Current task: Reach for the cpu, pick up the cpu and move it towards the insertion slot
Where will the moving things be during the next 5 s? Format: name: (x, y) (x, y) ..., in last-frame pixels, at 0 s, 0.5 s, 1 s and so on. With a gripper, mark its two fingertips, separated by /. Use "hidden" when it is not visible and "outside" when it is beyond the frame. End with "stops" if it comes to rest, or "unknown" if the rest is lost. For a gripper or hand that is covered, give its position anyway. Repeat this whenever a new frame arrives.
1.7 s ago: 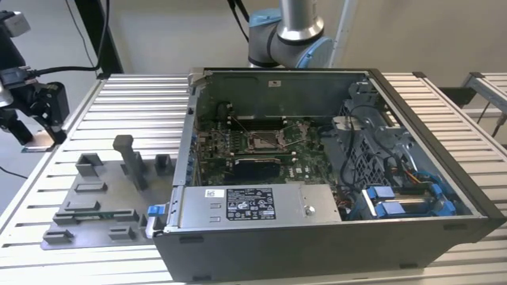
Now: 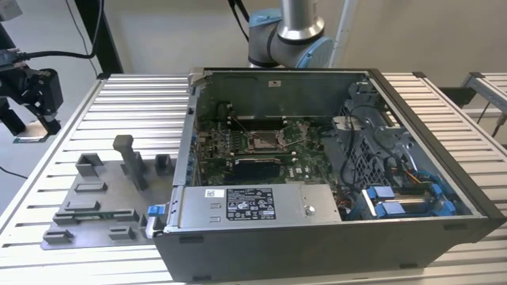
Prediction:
square cpu chip: (32, 132) (28, 127) (24, 123) (22, 119) (24, 119) (27, 118) (29, 118) (31, 118) (36, 118) (42, 118) (48, 117)
gripper: (39, 130)/(39, 130) (36, 127)/(36, 127) (32, 120)/(32, 120) (30, 117)/(30, 117) (30, 117)/(30, 117) (30, 117)/(30, 117) (34, 117)/(34, 117) (39, 117)/(39, 117) (44, 117)/(44, 117) (49, 117)/(49, 117) (55, 117)/(55, 117)

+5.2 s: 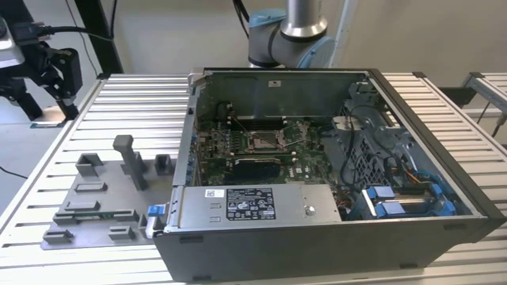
square cpu chip: (50, 117) (58, 117) (65, 117) (73, 116) (81, 116) (88, 116) (94, 116) (100, 116) (106, 116) (112, 115) (118, 115)
gripper: (58, 117)/(58, 117) (66, 117)/(66, 117) (74, 117)/(74, 117) (81, 117)/(81, 117) (90, 117)/(90, 117) (96, 117)/(96, 117) (103, 117)/(103, 117) (109, 117)/(109, 117) (115, 117)/(115, 117) (121, 117)/(121, 117) (126, 117)/(126, 117)

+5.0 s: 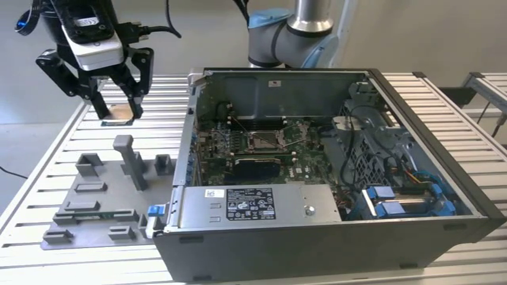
square cpu chip: (118, 115) (124, 115) (131, 115) (138, 114) (145, 114) (152, 113) (157, 113) (158, 113) (160, 113) (163, 113) (168, 113)
gripper: (126, 117)/(126, 117) (132, 117)/(132, 117) (140, 117)/(140, 117) (149, 117)/(149, 117) (156, 116)/(156, 116) (161, 116)/(161, 116) (164, 116)/(164, 116) (166, 116)/(166, 116) (167, 116)/(167, 116) (169, 116)/(169, 116) (174, 116)/(174, 116)

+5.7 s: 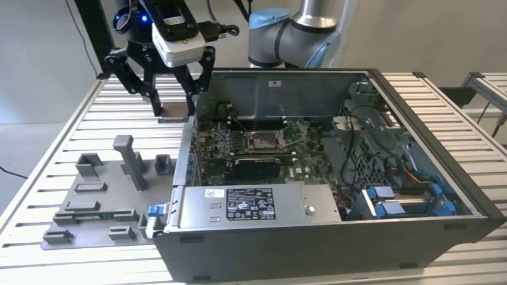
square cpu chip: (173, 112) (178, 112) (183, 112) (188, 112) (191, 112) (195, 111) (200, 111) (205, 110) (215, 110) (231, 109) (245, 108)
gripper: (180, 116)/(180, 116) (185, 115)/(185, 115) (189, 115)/(189, 115) (193, 115)/(193, 115) (197, 115)/(197, 115) (200, 115)/(200, 115) (204, 115)/(204, 115) (209, 115)/(209, 115) (220, 114)/(220, 114) (234, 113)/(234, 113) (250, 113)/(250, 113)

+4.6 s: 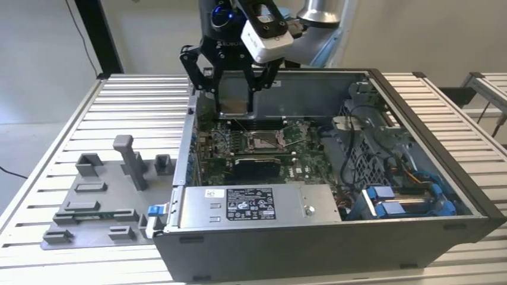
square cpu chip: (234, 108) (248, 108) (261, 106) (271, 105) (272, 105) (271, 102) (271, 98) (273, 95) (274, 91) (274, 88) (272, 83)
gripper: (236, 113)/(236, 113) (252, 113)/(252, 113) (265, 112)/(265, 112) (273, 112)/(273, 112) (274, 112)/(274, 112) (273, 110)/(273, 110) (272, 105)/(272, 105) (273, 100)/(273, 100) (275, 97)/(275, 97) (275, 93)/(275, 93) (273, 88)/(273, 88)

